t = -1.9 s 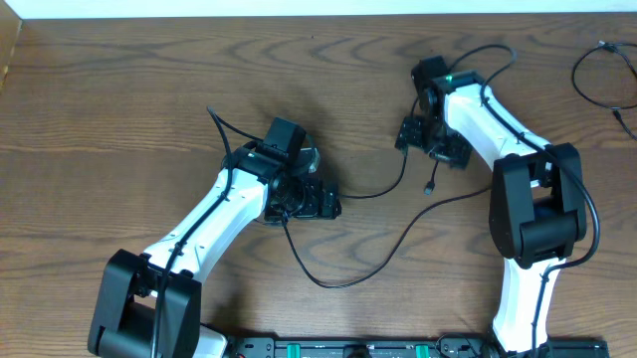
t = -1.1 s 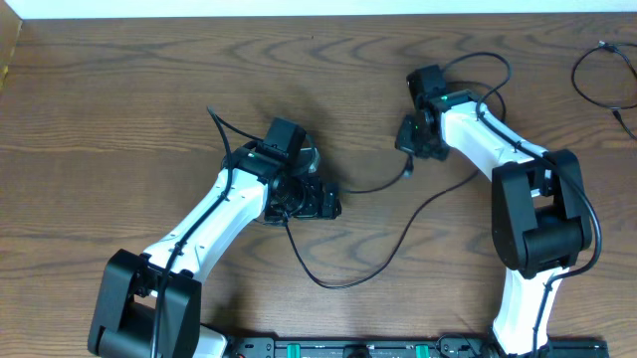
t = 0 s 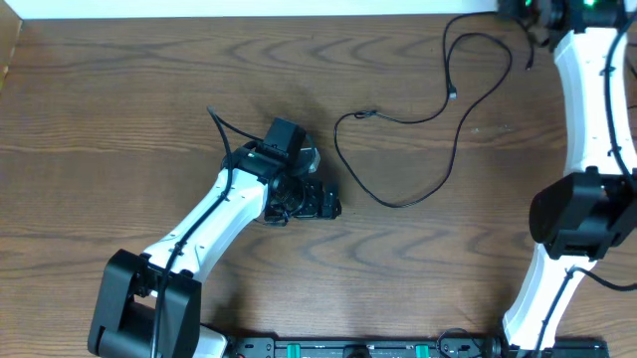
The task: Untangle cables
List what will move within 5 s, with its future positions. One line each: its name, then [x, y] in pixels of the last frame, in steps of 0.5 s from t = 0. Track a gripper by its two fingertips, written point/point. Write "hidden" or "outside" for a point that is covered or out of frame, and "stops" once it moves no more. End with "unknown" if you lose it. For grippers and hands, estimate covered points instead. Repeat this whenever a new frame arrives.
long black cable: [438, 111] [438, 111] [433, 112] [433, 112] [433, 112] [434, 110] [440, 96] [472, 62] [481, 53] [473, 58] [473, 60]
robot's right gripper: outside [385, 104]/[414, 115] [356, 106]/[384, 126] [361, 88]/[395, 117] [337, 115]/[361, 135] [344, 110]/[361, 124] [352, 74]/[352, 74] outside outside [459, 43]/[478, 44] [453, 15]/[497, 17]

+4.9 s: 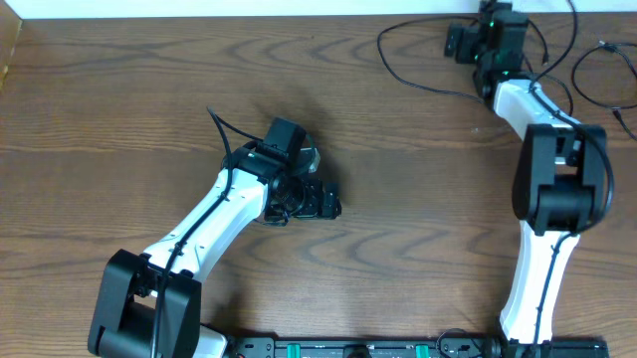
long black cable: [476, 58] [463, 72] [456, 70] [446, 71] [430, 76] [431, 76] [431, 76] [431, 76] [431, 76] [449, 76] [492, 76]
robot's right gripper: [454, 23]/[497, 26] [409, 56]/[447, 49] [401, 74]/[431, 87] [353, 90]/[380, 90] [333, 89]/[361, 103] [376, 55]/[382, 101] [333, 43]/[345, 81] [307, 102]/[340, 87] [317, 119]/[344, 100] [329, 109]/[329, 109] [403, 41]/[403, 41]

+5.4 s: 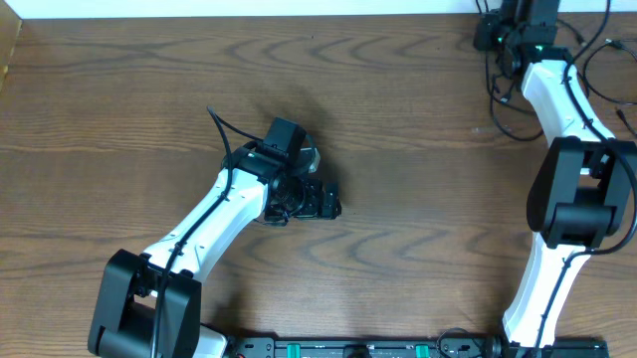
robot's right gripper: [487, 19]/[487, 19] [474, 49]/[480, 51] [462, 19]/[502, 29] [583, 28]/[621, 54] [591, 58]/[623, 86] [594, 45]/[619, 70] [595, 46]/[611, 66] [590, 51]/[590, 51] [627, 35]/[627, 35] outside [619, 87]/[625, 103]

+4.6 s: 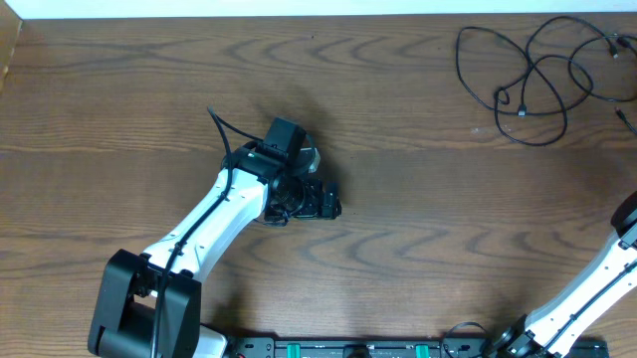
short coiled black cable: [610, 77] [610, 77] [608, 72] [616, 85] [625, 99] [625, 104] stops
robot's right gripper: outside [612, 85]/[618, 100] [620, 92]/[620, 92] outside outside outside outside outside [559, 64]/[627, 64] [526, 174]/[603, 161] [527, 258]/[625, 228]

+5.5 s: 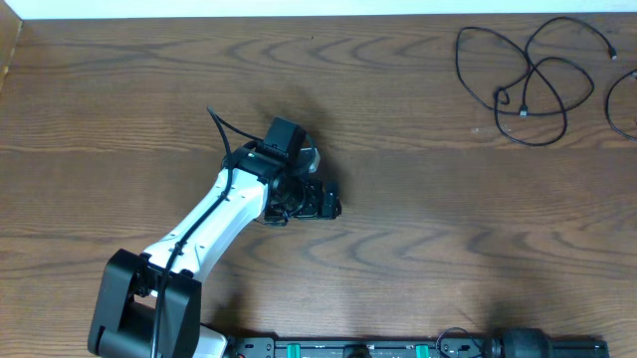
robot's right gripper: outside outside outside outside outside [532, 302]/outside [512, 276]/[612, 256] [514, 278]/[617, 259] [508, 260]/[607, 241] [472, 238]/[550, 207] [500, 199]/[577, 183]

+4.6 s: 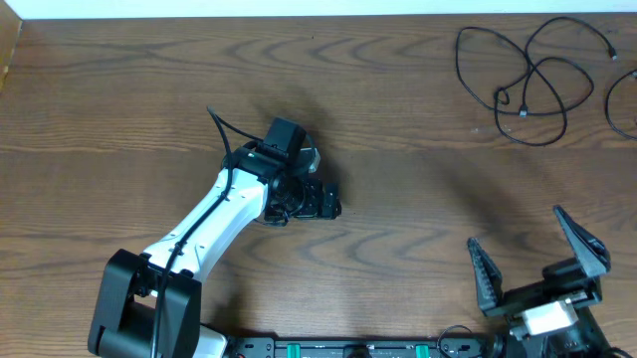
robot's left gripper: [297, 212]/[339, 211] [297, 212]/[339, 211] [297, 212]/[339, 211] [297, 212]/[339, 211] [297, 212]/[339, 211] [297, 212]/[339, 211] [297, 212]/[339, 211] [292, 198]/[336, 201] [215, 183]/[267, 179] [187, 201]/[239, 197] [193, 192]/[243, 192]
robot's right gripper: [470, 236]/[546, 204] [505, 194]/[580, 182] [494, 188]/[554, 185] [492, 195]/[548, 200] stops

